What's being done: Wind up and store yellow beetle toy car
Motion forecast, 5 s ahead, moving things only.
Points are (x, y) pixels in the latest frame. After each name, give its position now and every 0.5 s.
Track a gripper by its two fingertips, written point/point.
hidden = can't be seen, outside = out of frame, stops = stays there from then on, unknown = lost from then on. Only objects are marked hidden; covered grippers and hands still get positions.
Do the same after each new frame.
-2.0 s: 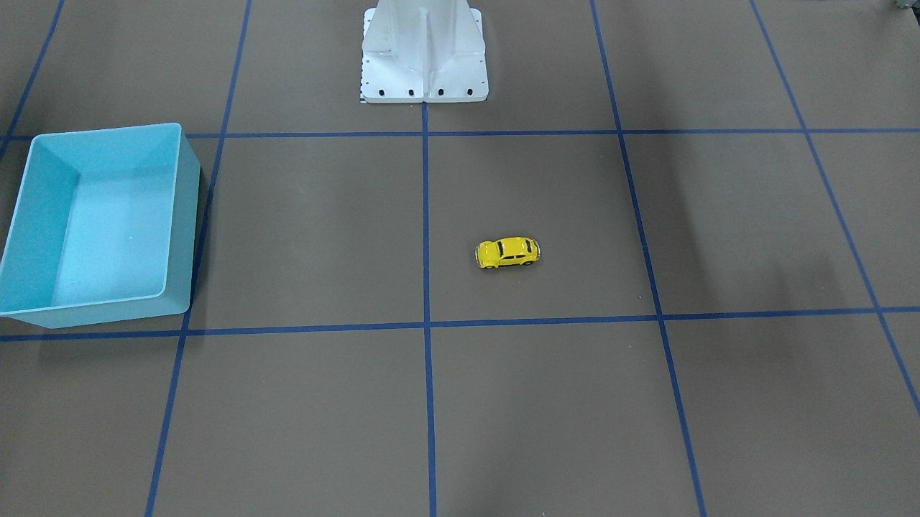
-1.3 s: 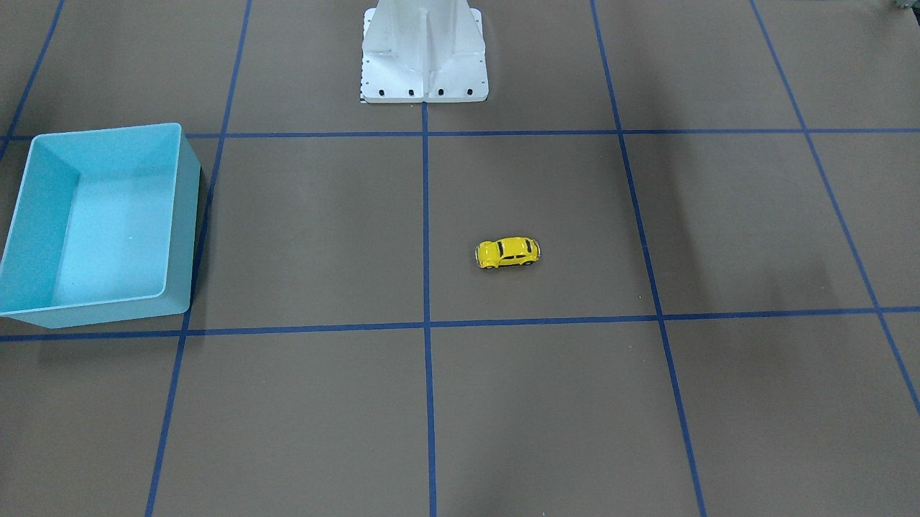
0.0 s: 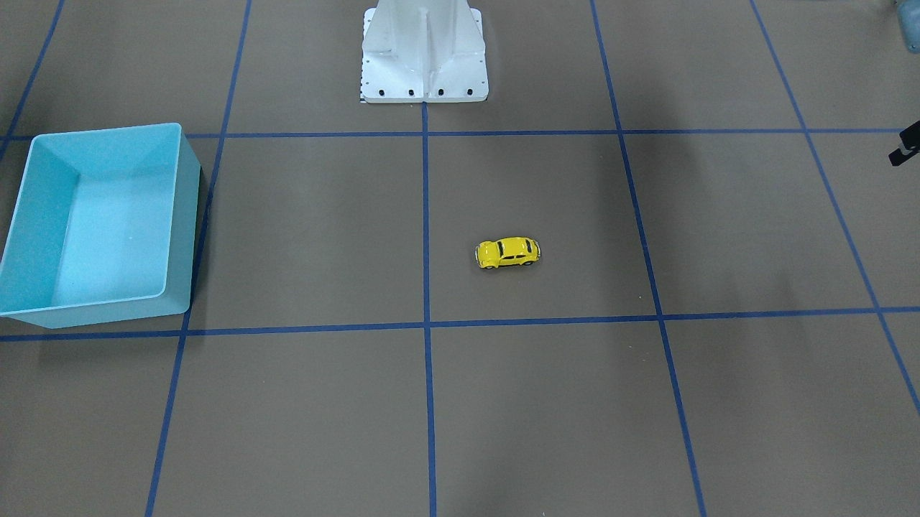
robot's left gripper: outside/(898, 162) (847, 187)/(794, 169) (680, 207)/(638, 172) (566, 213)/(533, 173) (501, 237)/(471, 194) (517, 267)/(505, 219) (532, 271)/(531, 222) (500, 264)/(499, 218) (496, 268)/(496, 228) (495, 274)/(495, 236) (488, 274)/(488, 237)

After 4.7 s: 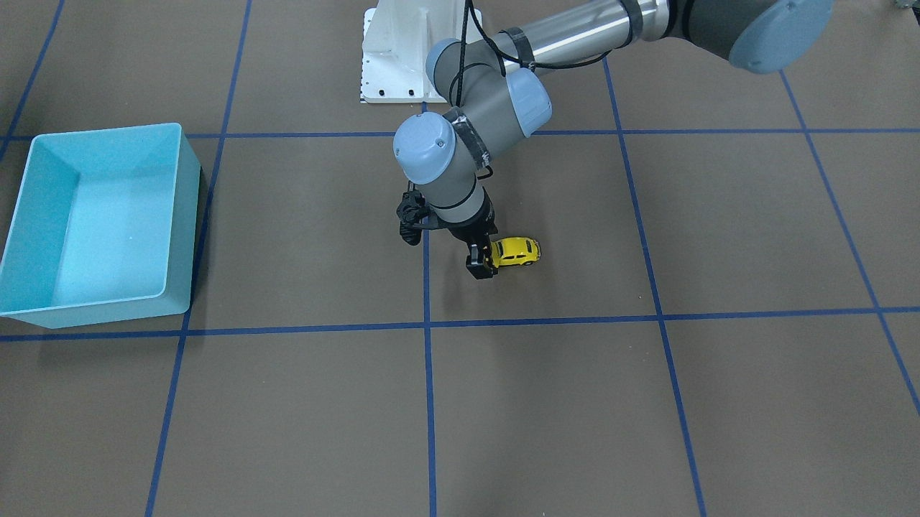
yellow beetle toy car: (507, 253) (505, 253) (503, 254) (502, 254) (502, 254) (502, 254) (502, 254) (502, 254) (502, 254) (523, 247) (547, 239)
robot's left gripper: (491, 274)/(492, 236) (487, 273)/(488, 237) (487, 269)/(487, 241) (489, 256)/(489, 251) (499, 254)/(499, 251) (486, 264)/(480, 226) (492, 273)/(485, 231) (489, 276)/(483, 239) (484, 271)/(481, 247) (493, 268)/(489, 243) (552, 251)/(546, 227)

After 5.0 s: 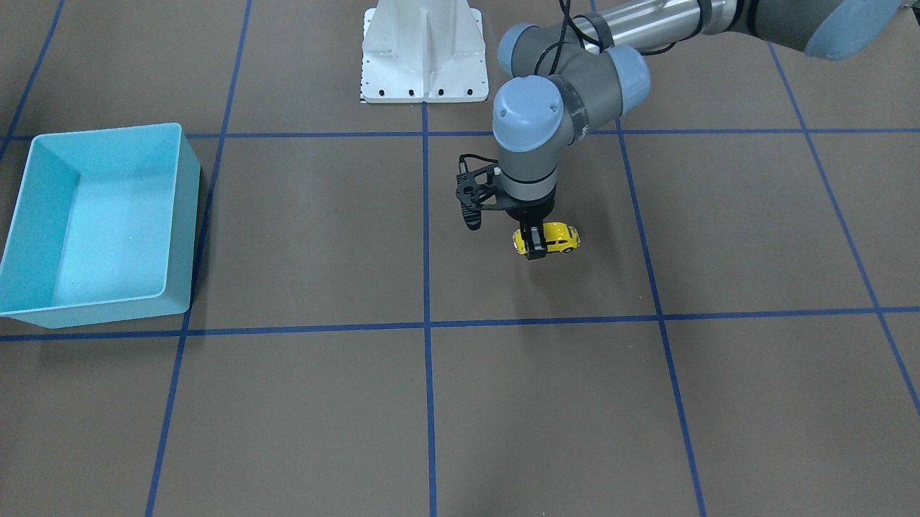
yellow beetle toy car: (546, 238) (576, 247) (594, 254) (592, 256) (590, 259) (594, 259) (602, 258) (609, 257) (618, 253) (623, 250) (627, 248)
robot's left gripper: (551, 251)/(545, 227) (581, 261)/(577, 237) (579, 268)/(577, 244) (578, 272)/(575, 247) (575, 274)/(573, 250) (576, 275)/(574, 251) (582, 275)/(580, 251) (590, 274)/(588, 250) (601, 268)/(598, 245) (607, 264)/(604, 241) (610, 263)/(607, 240)

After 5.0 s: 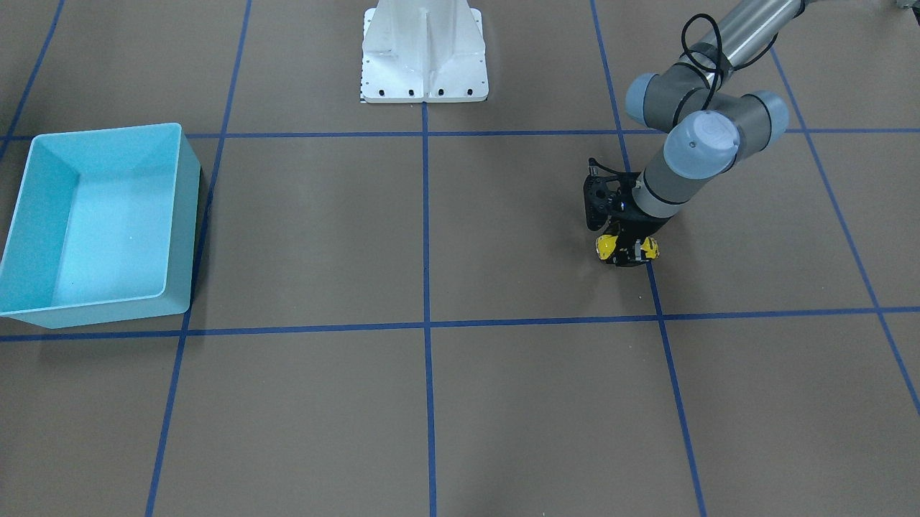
yellow beetle toy car: (627, 248) (630, 248) (635, 247) (642, 245) (648, 244) (654, 243) (661, 241) (668, 239) (600, 237) (440, 234) (281, 231)
robot's left gripper: (610, 263)/(607, 240) (614, 262)/(611, 238) (620, 260)/(617, 237) (626, 260)/(623, 237) (631, 260)/(628, 236) (638, 258)/(636, 235) (647, 255)/(644, 232) (653, 253)/(651, 230) (654, 253)/(652, 229) (658, 260)/(653, 217) (679, 268)/(669, 224)

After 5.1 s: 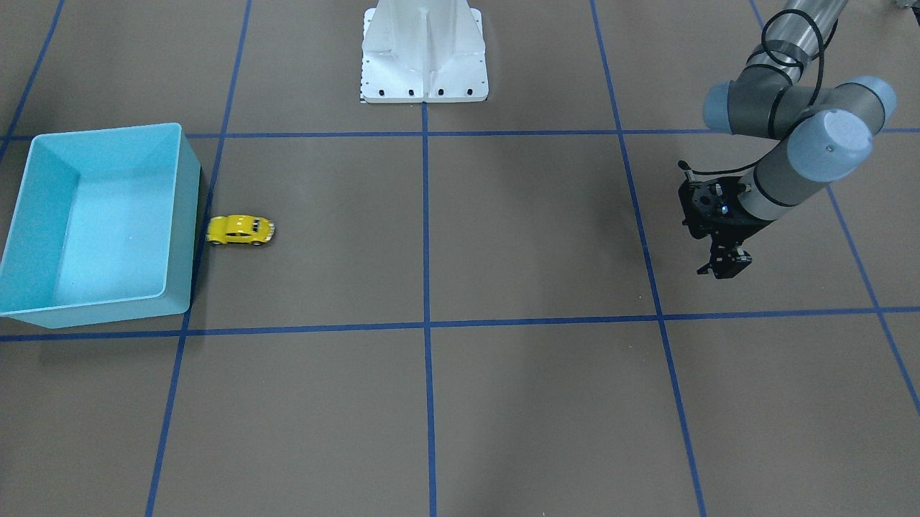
robot's left gripper: (694, 271)/(681, 227) (767, 282)/(728, 242) (857, 275)/(800, 253) outside/(894, 236) outside outside outside outside outside outside outside
robot's right gripper: outside outside outside (10, 204)/outside (125, 134)/(65, 174) (142, 154)/(115, 204) (186, 168)/(176, 217) (215, 177)/(211, 223) (234, 181)/(232, 225) (237, 189)/(237, 232) (236, 195)/(235, 238)

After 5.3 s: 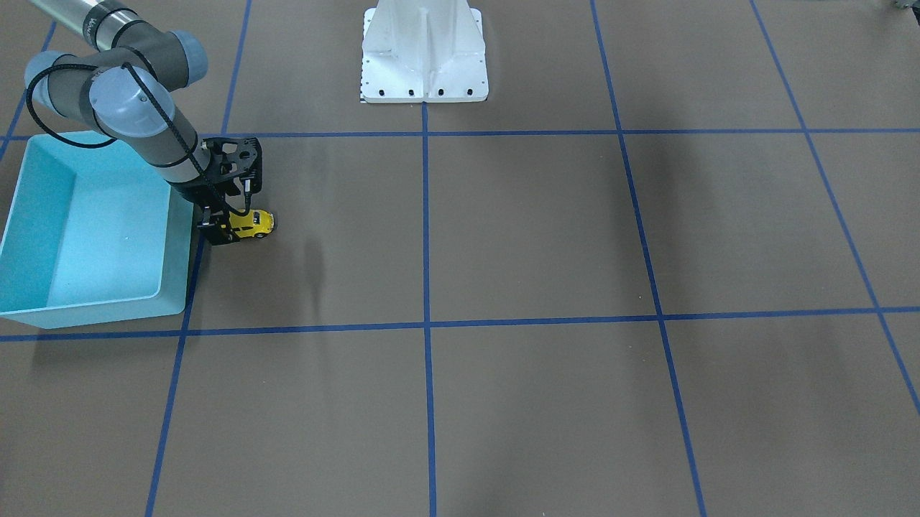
yellow beetle toy car: (241, 225) (241, 225) (218, 210) (193, 193) (133, 182) (76, 192) (82, 213) (98, 218) (113, 222) (124, 225) (124, 225)
robot's right gripper: (237, 197)/(236, 239) (240, 202)/(239, 242) (246, 208)/(246, 228) (210, 184)/(204, 210) (107, 150)/(100, 176) (75, 187)/(72, 212) (85, 209)/(84, 232) (112, 211)/(113, 234) (117, 203)/(118, 237) (90, 193)/(79, 243) outside

